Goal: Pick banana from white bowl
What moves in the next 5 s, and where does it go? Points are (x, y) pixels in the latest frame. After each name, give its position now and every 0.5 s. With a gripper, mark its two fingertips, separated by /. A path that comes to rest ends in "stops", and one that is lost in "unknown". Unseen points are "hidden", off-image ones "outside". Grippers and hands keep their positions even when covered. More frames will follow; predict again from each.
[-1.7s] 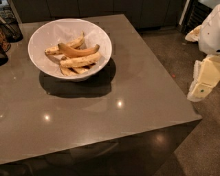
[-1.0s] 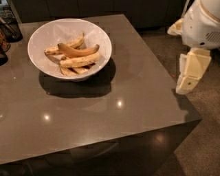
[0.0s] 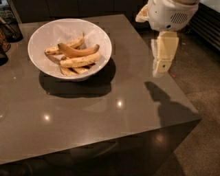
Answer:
robot gripper: (157, 75)/(137, 20) (142, 71)/(125, 21) (134, 69)/(119, 23) (130, 70)/(114, 25) (123, 66)/(105, 23) (116, 62)/(97, 20) (114, 61)/(97, 19) (112, 60)/(98, 20) (108, 58)/(98, 26) (105, 55)/(98, 32) (104, 56)/(97, 32)

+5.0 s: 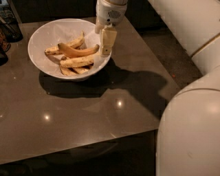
robot gripper: (104, 56)/(97, 32) (102, 54)/(94, 30) (100, 53)/(92, 30) (99, 53)/(92, 32) (99, 54)/(93, 37) (99, 56)/(93, 41) (98, 57)/(93, 43) (97, 59)/(92, 45) (95, 62)/(92, 47) (94, 63)/(91, 48) (93, 63)/(89, 49)

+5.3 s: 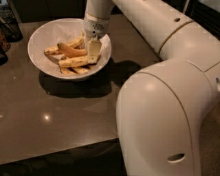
spotted yellow banana: (79, 61) (78, 61) (78, 61) (77, 61) (77, 59) (77, 57) (78, 57) (78, 56) (76, 53) (73, 48) (71, 47)
robot gripper: (92, 63)/(87, 50) (91, 63)/(87, 51) (90, 64)/(87, 51) (89, 64)/(86, 54) (88, 62)/(85, 53) (87, 58)/(84, 48) (88, 57)/(84, 47) (86, 56)/(82, 46) (82, 51)/(77, 41) (77, 46)/(71, 36) (75, 45)/(69, 35)

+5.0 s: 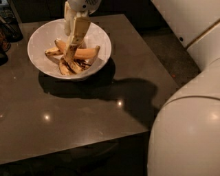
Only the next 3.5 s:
spotted yellow banana: (71, 47) (64, 41) (65, 44) (66, 52) (66, 57) (68, 61) (67, 70) (66, 73)
robot gripper: (75, 45)/(69, 35) (65, 39)/(58, 28) (66, 43)/(59, 31) (65, 52)/(60, 39) (65, 57)/(60, 44) (65, 62)/(60, 47) (64, 74)/(61, 58) (62, 77)/(58, 61)

